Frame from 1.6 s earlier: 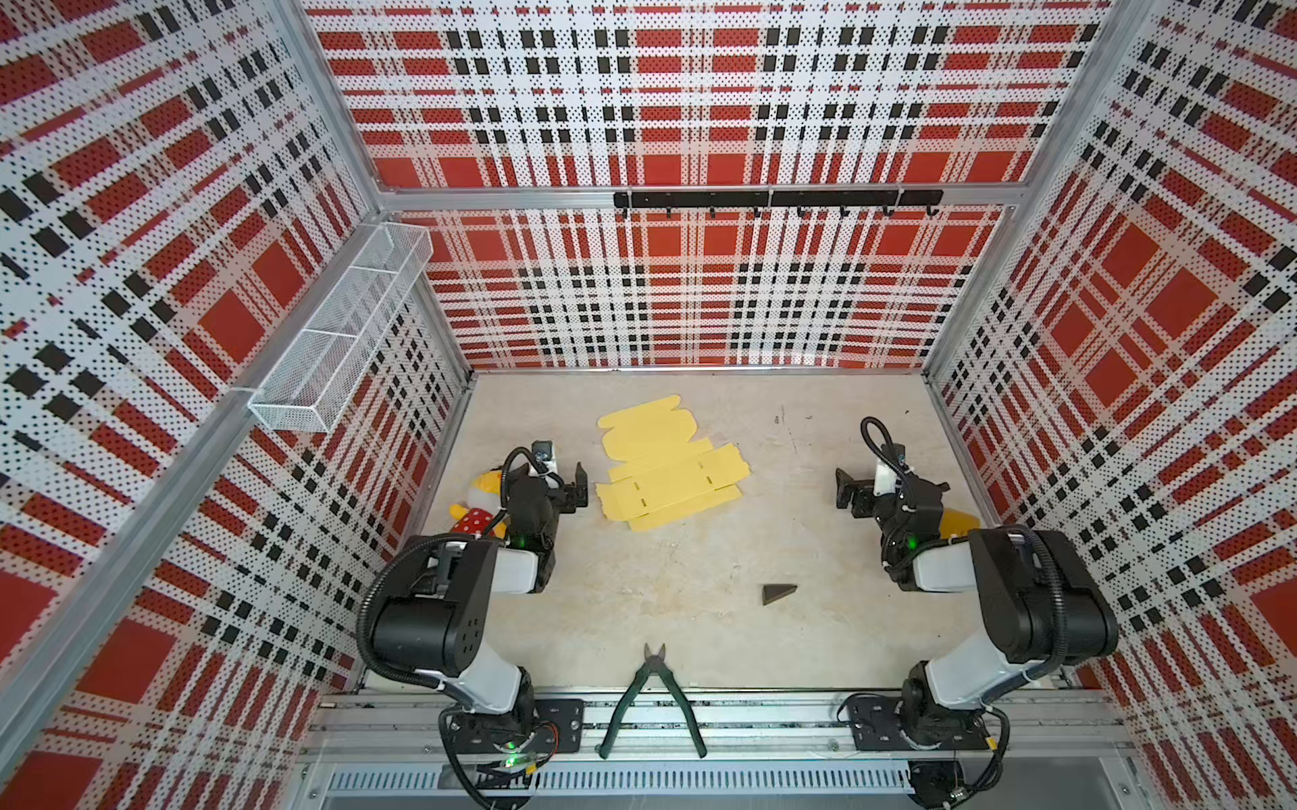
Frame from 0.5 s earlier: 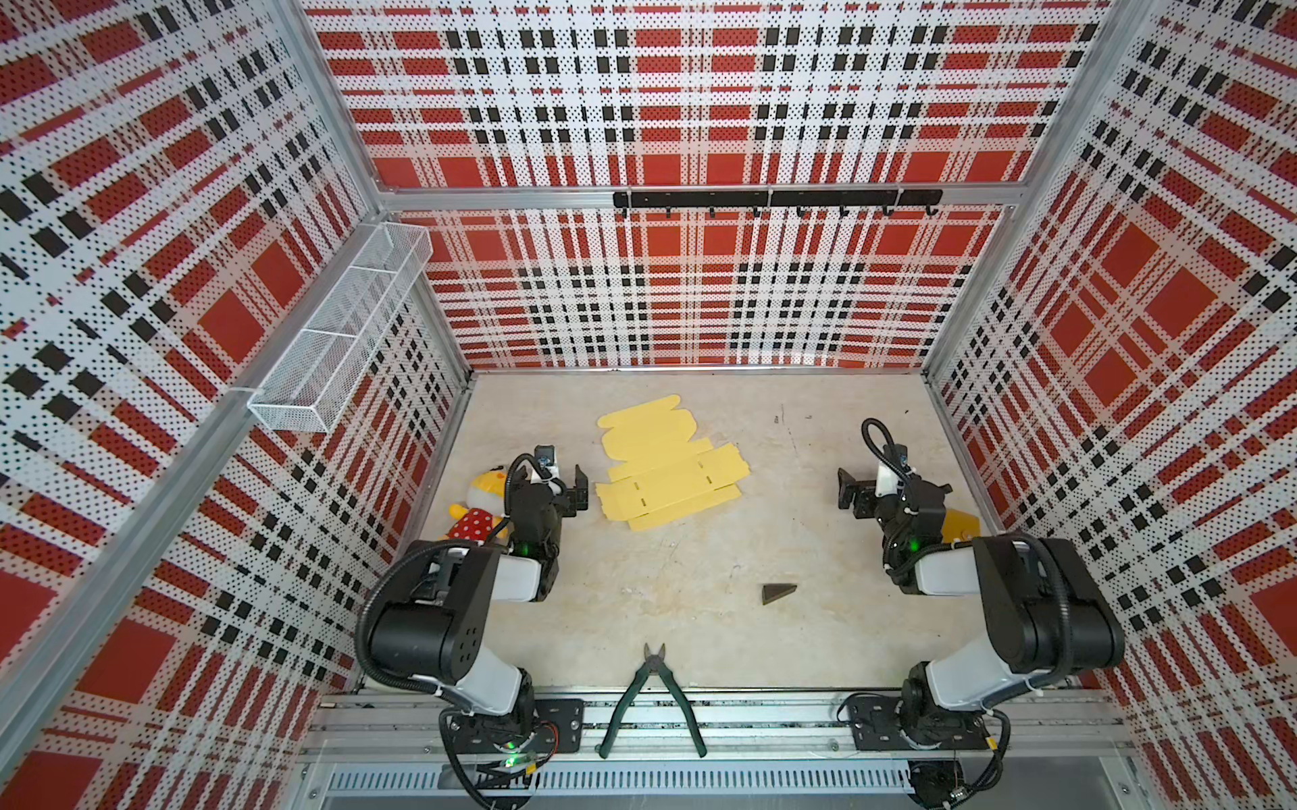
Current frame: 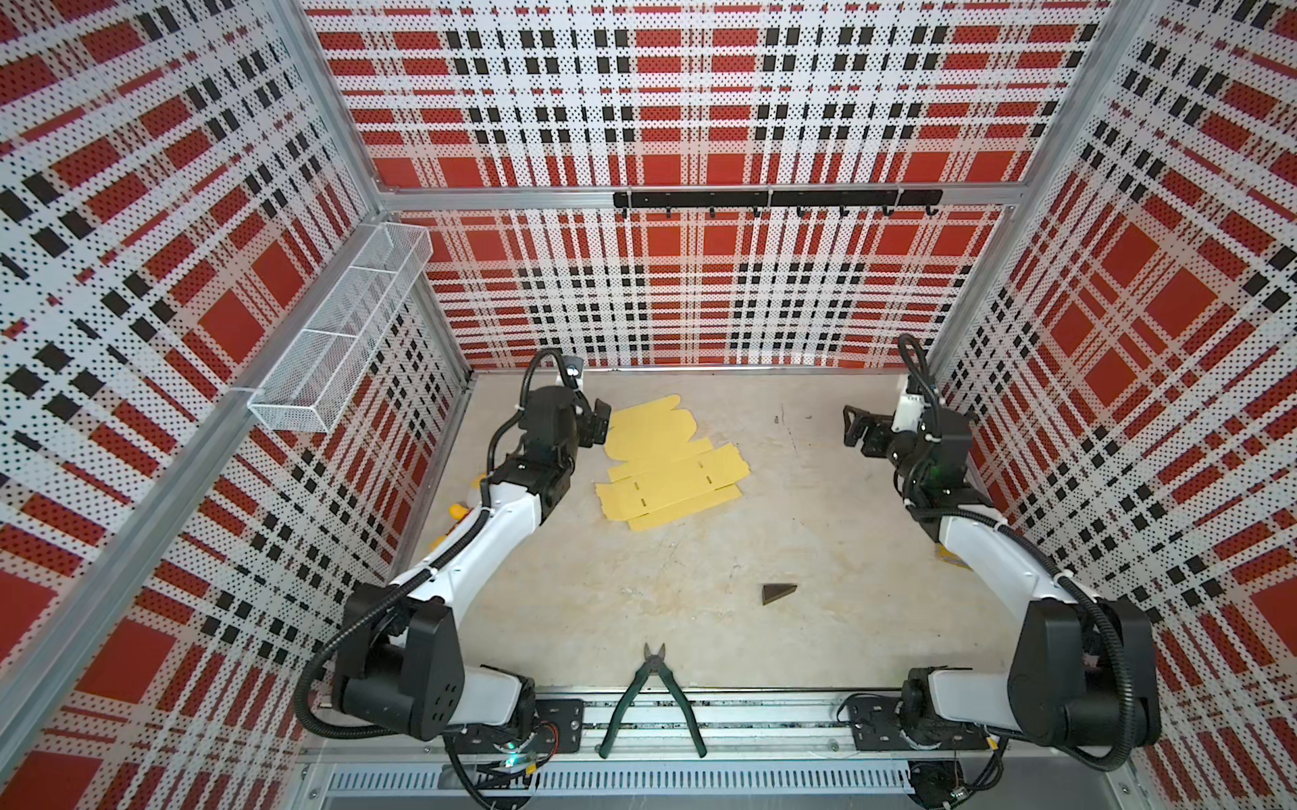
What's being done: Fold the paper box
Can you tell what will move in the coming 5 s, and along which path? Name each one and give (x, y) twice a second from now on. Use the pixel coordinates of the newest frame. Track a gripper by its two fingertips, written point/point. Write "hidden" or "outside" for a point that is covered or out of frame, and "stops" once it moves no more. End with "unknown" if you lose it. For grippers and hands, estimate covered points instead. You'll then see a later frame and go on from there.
yellow paper box blank: (667, 466) (667, 466) (667, 466) (667, 466) (667, 468) (667, 473) (676, 462) (690, 436) (685, 469) (687, 482) (693, 486)
robot's left gripper: (541, 393)/(593, 402) (524, 445)/(572, 439) (558, 477)/(596, 460) (580, 495)/(611, 471) (596, 504)/(618, 484) (607, 501)/(619, 490) (620, 466)/(621, 466) (644, 410)/(645, 411) (652, 418)/(653, 421) (658, 434)/(659, 434) (663, 427)/(663, 428)
robot's right gripper: (844, 409)/(889, 413) (788, 401)/(825, 412) (733, 409)/(763, 419) (718, 436)/(745, 446) (713, 451)/(738, 460) (713, 477)/(734, 484) (728, 488)/(754, 492) (755, 432)/(791, 421) (780, 418)/(811, 396) (768, 446)/(784, 419) (781, 462)/(788, 442)

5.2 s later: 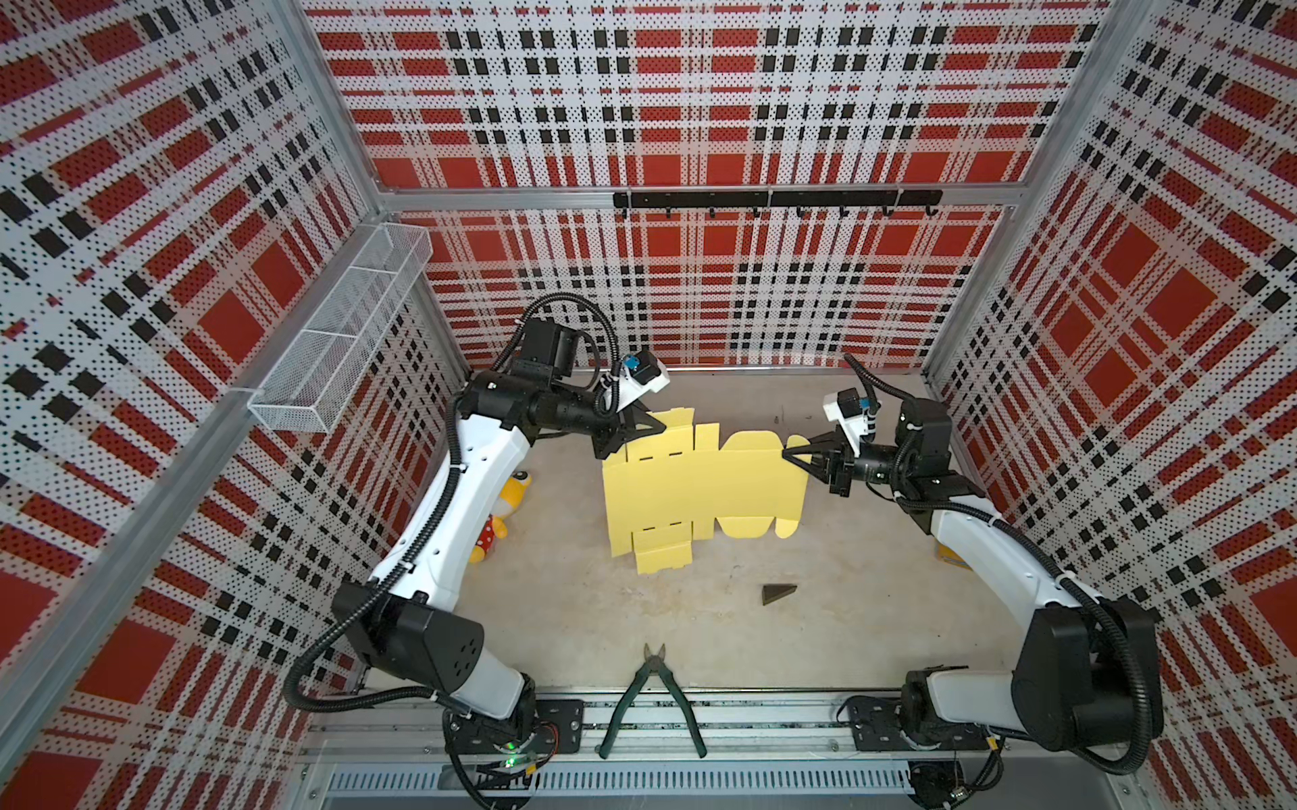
yellow paper box blank: (695, 488) (699, 466) (694, 443) (689, 425) (666, 412) (649, 411) (650, 463) (651, 514) (652, 550) (649, 526) (647, 501)
robot's left gripper: (663, 426)/(663, 427) (591, 375)/(612, 393) (597, 392)/(607, 408) (609, 398)/(611, 402) (599, 393)/(599, 394) (614, 396)/(614, 396) (615, 432)/(615, 432) (635, 462)/(635, 463) (637, 491)/(637, 491) (640, 473)/(640, 474) (614, 445)/(614, 446)
robot's right gripper: (783, 455)/(783, 453) (787, 450)/(787, 449) (790, 425)/(790, 425) (788, 423)/(788, 423) (792, 429)/(799, 407) (821, 416)/(860, 418) (842, 430)/(888, 444) (728, 462)/(769, 461) (699, 470)/(730, 467) (712, 459)/(738, 459) (709, 466)/(735, 468)

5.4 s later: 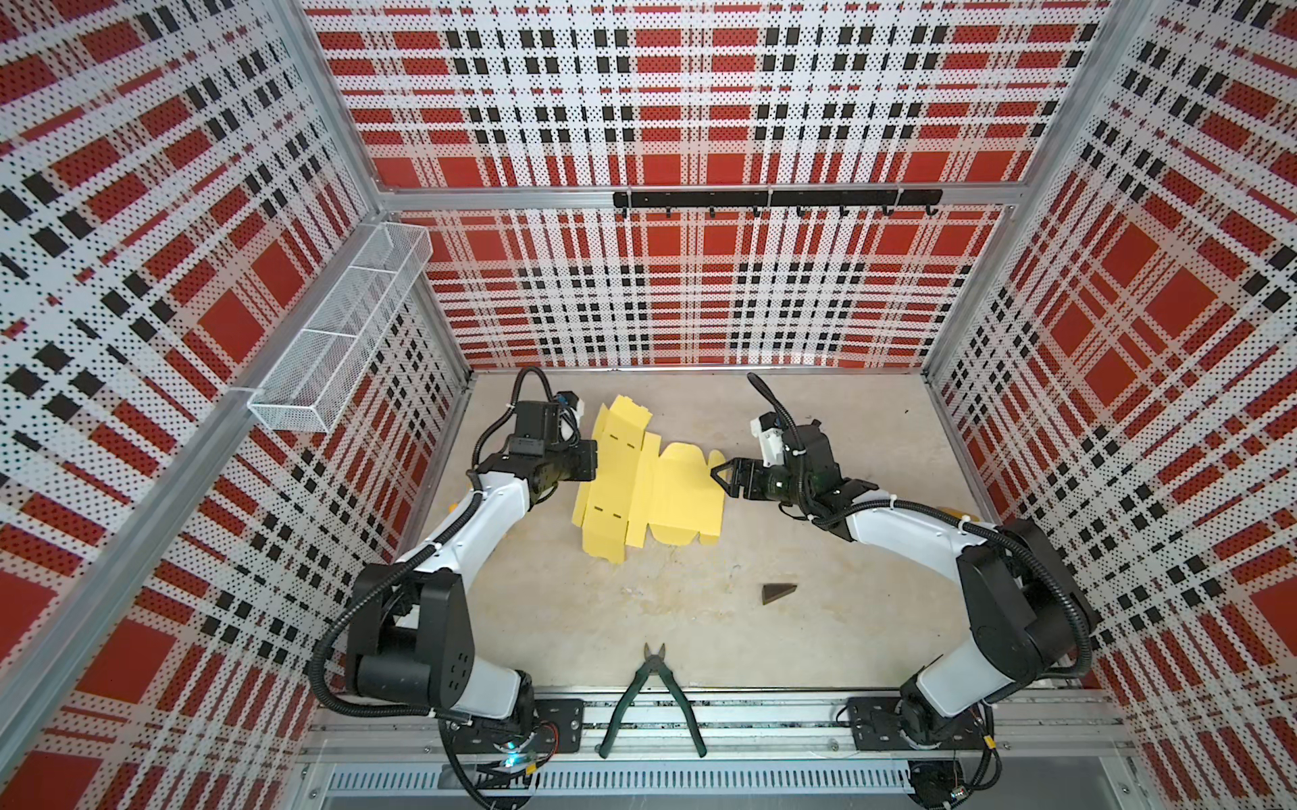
yellow paper box blank: (644, 482) (646, 478) (656, 479) (681, 488) (686, 508) (686, 503) (695, 500) (702, 500) (709, 500) (712, 493) (717, 492)
robot's left gripper: (595, 456)/(595, 456) (599, 454)/(599, 454) (593, 460)/(593, 460) (624, 445)/(624, 445) (666, 450)/(666, 451) (678, 432)/(678, 433) (691, 437)/(691, 438) (698, 430)/(698, 430) (710, 434)/(710, 435) (706, 432)/(707, 457) (609, 398)/(629, 425)
robot's right gripper: (712, 473)/(738, 475) (715, 477)/(741, 481) (716, 478)/(742, 482) (718, 471)/(744, 475) (721, 455)/(748, 449) (760, 400)/(777, 396) (726, 414)/(733, 432) (742, 426)/(744, 446) (727, 425)/(729, 440) stops

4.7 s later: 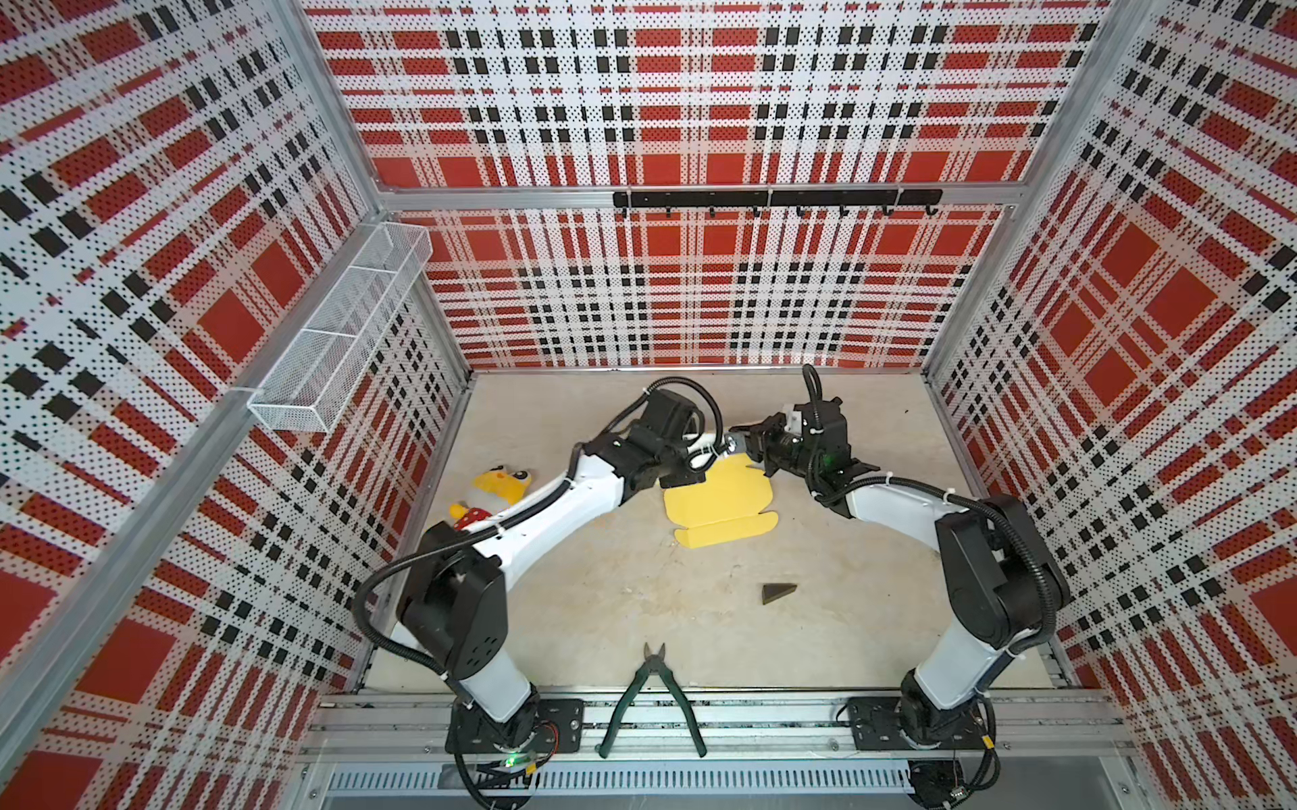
yellow paper box blank: (713, 490) (719, 494) (715, 508) (718, 507) (719, 506) (717, 504) (715, 502) (715, 493) (714, 456) (708, 427) (706, 420)
robot's left gripper: (692, 432)/(697, 464) (618, 435)/(635, 460) (643, 474)/(655, 497) (658, 478)/(666, 494) (664, 481)/(670, 491) (669, 480)/(676, 490) (673, 466)/(678, 476) (670, 457)/(678, 469) (587, 387)/(604, 396) (607, 426)/(621, 430) (620, 407)/(627, 418)
robot's right gripper: (732, 430)/(732, 430) (727, 437)/(727, 437) (724, 450)/(724, 450) (725, 450)/(725, 450) (725, 449)/(725, 449) (726, 448)/(726, 448) (727, 443)/(727, 443) (728, 439)/(728, 439) (750, 410)/(750, 410) (754, 382)/(754, 383) (759, 383)/(759, 383)

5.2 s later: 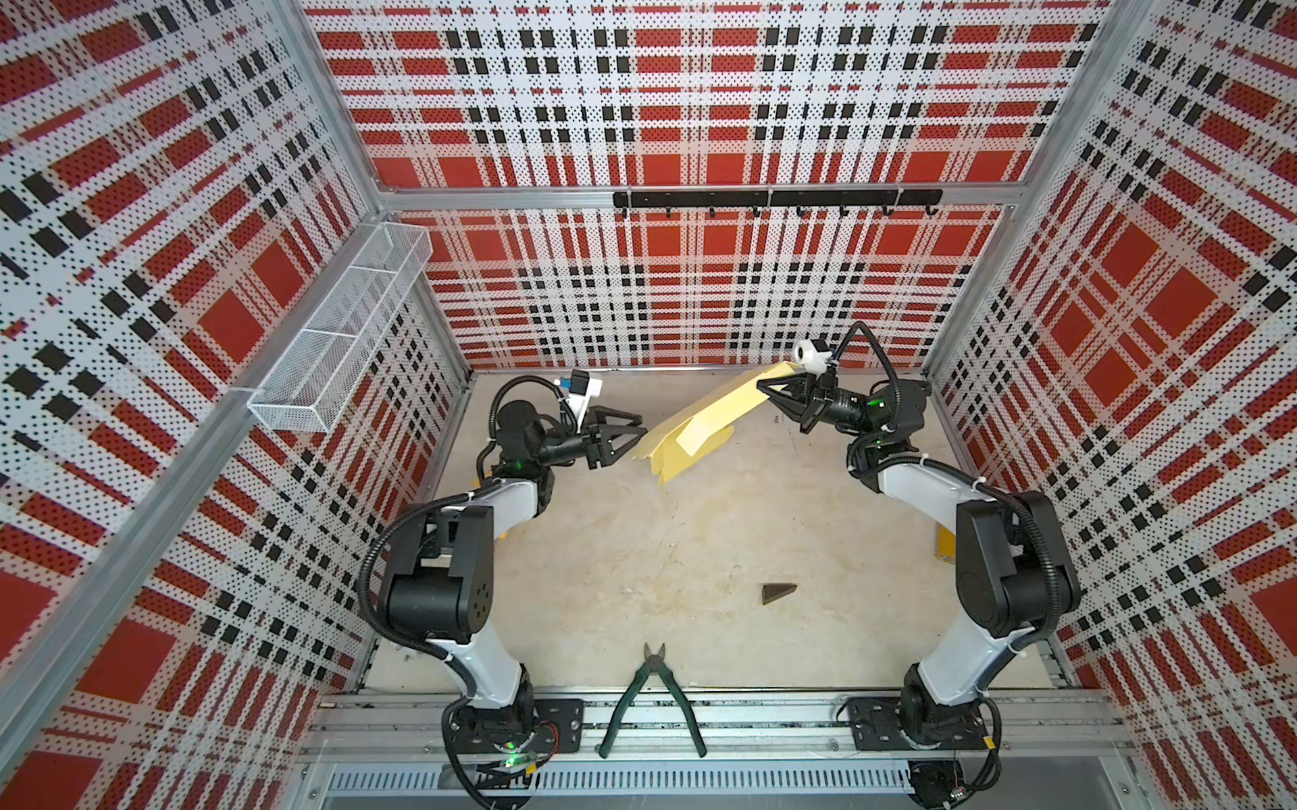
yellow paper box blank: (707, 421) (723, 456) (722, 456) (705, 433) (707, 435) (709, 431) (708, 424) (718, 412) (736, 397) (758, 388) (768, 397)
robot's left gripper: (639, 419)/(644, 432) (672, 440)/(674, 456) (668, 444)/(670, 456) (608, 395)/(616, 411) (639, 377)/(653, 401) (654, 418)/(662, 450) (654, 407)/(660, 422) (657, 402)/(657, 402) (656, 361)/(657, 362) stops
robot's right gripper: (759, 384)/(759, 385) (759, 390)/(759, 390) (760, 390)/(759, 390) (758, 399)/(758, 399) (758, 398)/(758, 398) (759, 389)/(759, 389) (758, 388)/(758, 388) (762, 378)/(759, 385) (820, 376)/(808, 390) (825, 399)/(833, 387) (816, 385)/(821, 367)

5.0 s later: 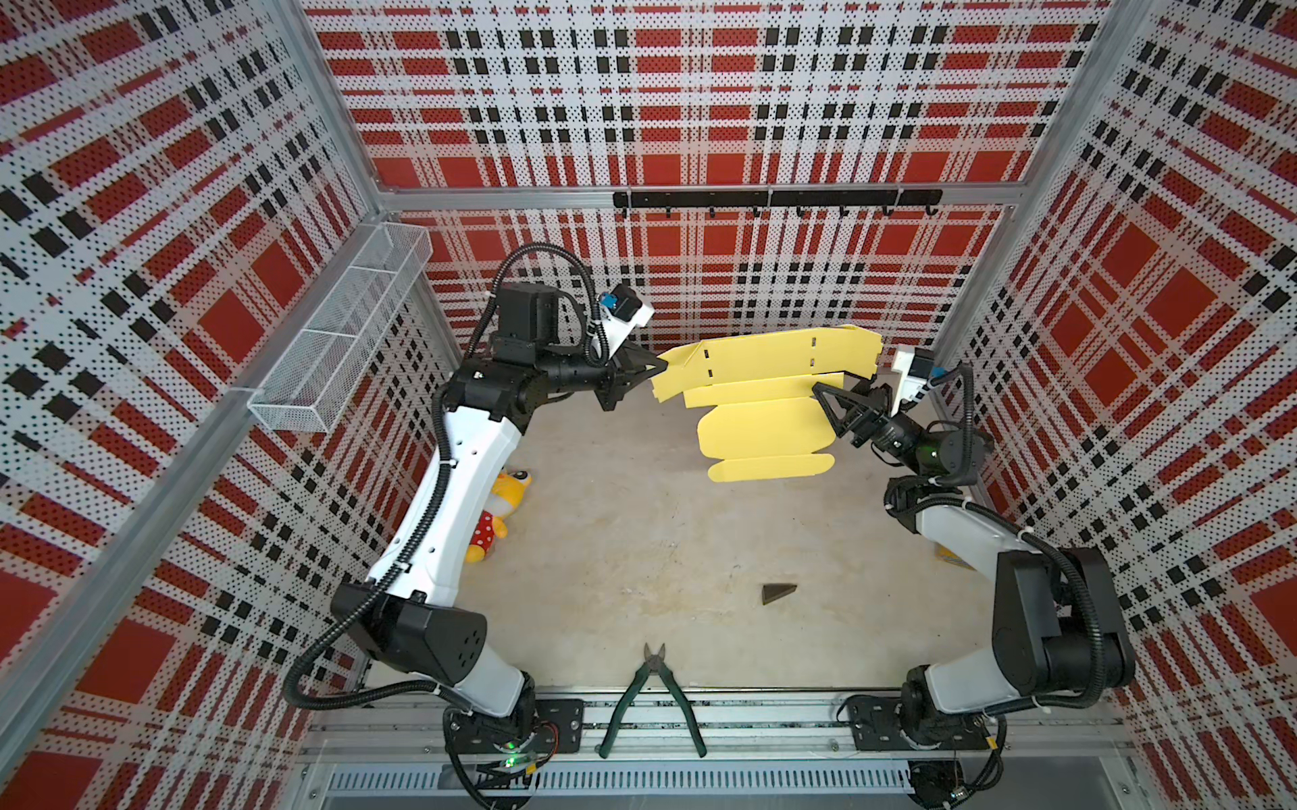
yellow paper box blank: (768, 397) (766, 393) (764, 371) (755, 357) (752, 353) (752, 355) (753, 358) (754, 358) (755, 358) (758, 358) (746, 367)
robot's left gripper: (665, 364)/(665, 365) (663, 363)/(664, 364) (592, 350)/(604, 361) (650, 365)/(657, 374) (670, 362)/(672, 371) (678, 363)/(678, 371) (679, 363)/(679, 372) (689, 368)/(688, 378) (688, 368)/(687, 378) (695, 368)/(693, 380) (704, 373)/(703, 383)
robot's right gripper: (816, 385)/(821, 367) (814, 368)/(814, 367) (818, 350)/(818, 350) (808, 336)/(808, 336) (808, 328)/(808, 328) (800, 331)/(800, 331) (798, 333)/(797, 333) (795, 335)/(795, 335) (794, 336)/(793, 336) stops

